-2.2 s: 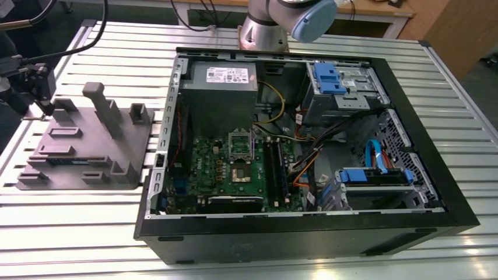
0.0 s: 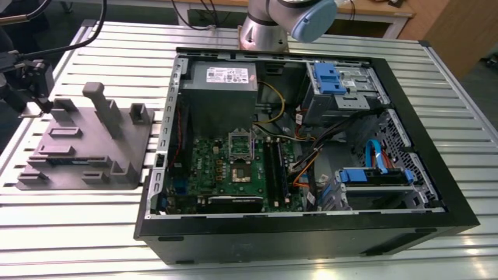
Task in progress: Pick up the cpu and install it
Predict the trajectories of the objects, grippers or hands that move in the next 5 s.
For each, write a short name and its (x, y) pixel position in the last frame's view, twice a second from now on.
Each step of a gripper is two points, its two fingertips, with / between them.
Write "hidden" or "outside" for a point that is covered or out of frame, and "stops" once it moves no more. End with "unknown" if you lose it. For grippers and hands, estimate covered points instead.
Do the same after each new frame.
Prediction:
square CPU chip: (30, 116) (29, 115) (27, 114) (26, 113) (25, 112) (23, 111) (21, 110) (19, 109) stops
gripper: (50, 118)/(28, 119) (49, 117)/(27, 118) (48, 116)/(26, 117) (47, 115)/(25, 116) (46, 114)/(23, 115) (45, 113)/(22, 114) (43, 112)/(21, 113) (42, 111)/(19, 112) stops

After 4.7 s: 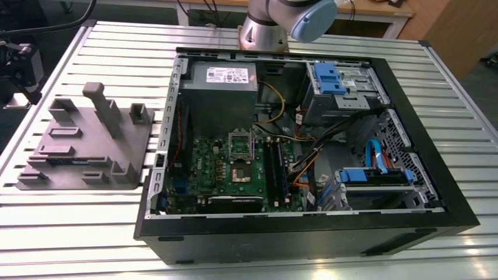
square CPU chip: (16, 107) (17, 106) (17, 105) (16, 104) (15, 103) (14, 102) (13, 101) (11, 98) (9, 96) stops
gripper: (39, 110)/(15, 111) (39, 110)/(15, 110) (39, 109)/(16, 109) (39, 108)/(15, 109) (38, 107)/(15, 108) (37, 106)/(13, 106) (35, 104)/(11, 104) (32, 101)/(8, 101) (31, 99)/(7, 100) (30, 98)/(5, 98) (28, 96)/(4, 97)

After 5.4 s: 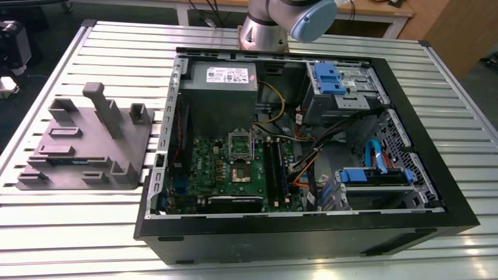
square CPU chip: (5, 92) (4, 89) (2, 87) (1, 84) (1, 81) (0, 78) (0, 76) stops
gripper: (27, 94)/(2, 95) (25, 92)/outside (23, 90)/outside (21, 87)/outside (18, 85)/outside (16, 82)/outside stops

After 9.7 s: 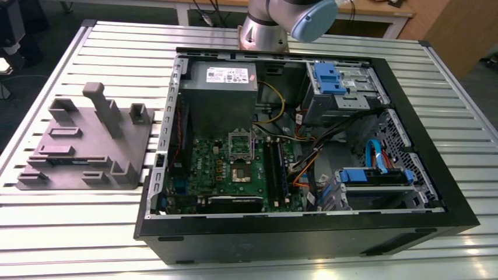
square CPU chip: (2, 72) (2, 72) (3, 72) (3, 72) (4, 72) (4, 72) (5, 72) (6, 72) (8, 72) (11, 72) (14, 72)
gripper: (21, 77)/outside (22, 77)/outside (23, 77)/outside (24, 77)/outside (25, 77)/outside (26, 77)/outside (26, 77)/outside (27, 77)/(1, 77) (28, 77)/(1, 77) (32, 77)/(6, 77) (36, 77)/(9, 77)

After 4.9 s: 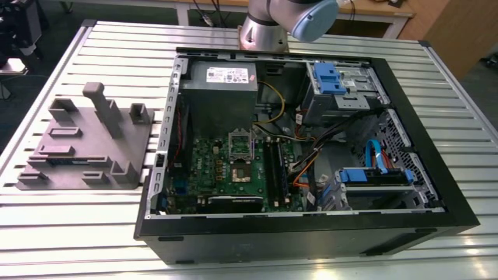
square CPU chip: (13, 72) (15, 72) (17, 72) (19, 73) (21, 73) (23, 73) (24, 73) stops
gripper: (35, 77)/(9, 77) (36, 77)/(10, 77) (39, 77)/(12, 77) (40, 77)/(14, 77) (43, 77)/(17, 77) (45, 77)/(18, 77) (46, 77)/(19, 77) stops

